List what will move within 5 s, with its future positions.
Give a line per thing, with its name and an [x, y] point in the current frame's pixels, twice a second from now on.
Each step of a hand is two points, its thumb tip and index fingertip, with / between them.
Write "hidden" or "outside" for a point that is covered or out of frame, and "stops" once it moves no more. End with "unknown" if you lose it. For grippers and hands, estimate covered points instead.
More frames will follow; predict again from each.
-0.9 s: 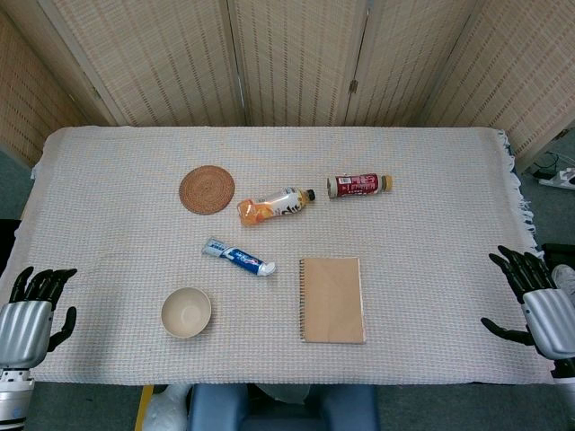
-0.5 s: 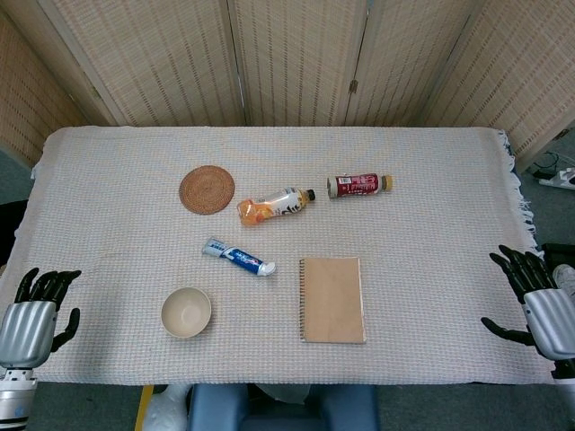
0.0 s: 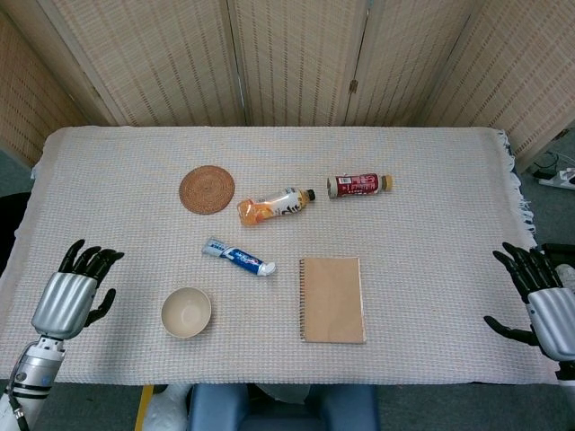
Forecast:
blue toothpaste tube: [238, 258] [238, 258] [238, 258] [238, 258] [237, 260] [242, 259] [255, 265] [276, 275] stops
left robot hand: [112, 290]/[123, 254] [184, 268]/[206, 233] [215, 262]/[236, 235] [223, 265]/[241, 241] [227, 265]/[242, 244] [229, 265]/[238, 248] [238, 272]/[245, 257] [258, 281]/[265, 267] [262, 285]/[270, 269] [260, 285]/[268, 269] [257, 283]/[265, 268]
right robot hand: [485, 318]/[493, 252] [490, 320]/[500, 254] [492, 318]/[503, 252] [492, 317]/[504, 251] [492, 317]/[503, 251] [471, 314]/[474, 250] [421, 309]/[408, 259] [346, 309]/[322, 274] [332, 308]/[307, 273] [339, 307]/[316, 274] [342, 306]/[320, 270]

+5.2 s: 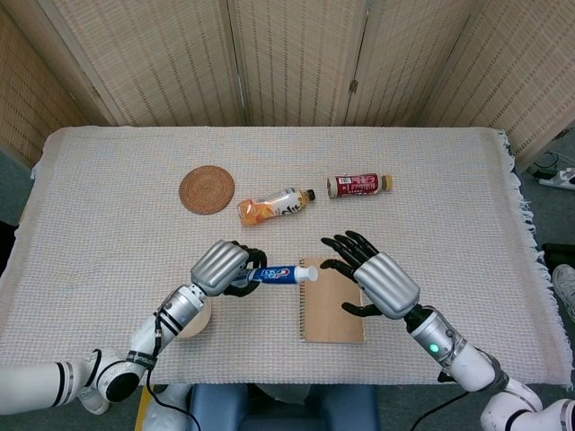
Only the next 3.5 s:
blue toothpaste tube: [274, 275] [281, 279] [284, 279] [285, 278] [284, 275] [272, 272] [244, 263] [234, 261]
left robot hand: [256, 282]/[263, 267] [266, 286]/[272, 270] [271, 287]/[277, 271] [274, 287]/[280, 271] [273, 284]/[278, 269] [256, 279]/[263, 265] [231, 268]/[242, 247] [180, 254]/[191, 223]
right robot hand: [342, 305]/[321, 267] [314, 315]/[298, 249] [293, 316]/[283, 245] [283, 312]/[275, 238] [290, 309]/[283, 235] [323, 299]/[320, 224] [356, 298]/[356, 225] [413, 289]/[412, 224]

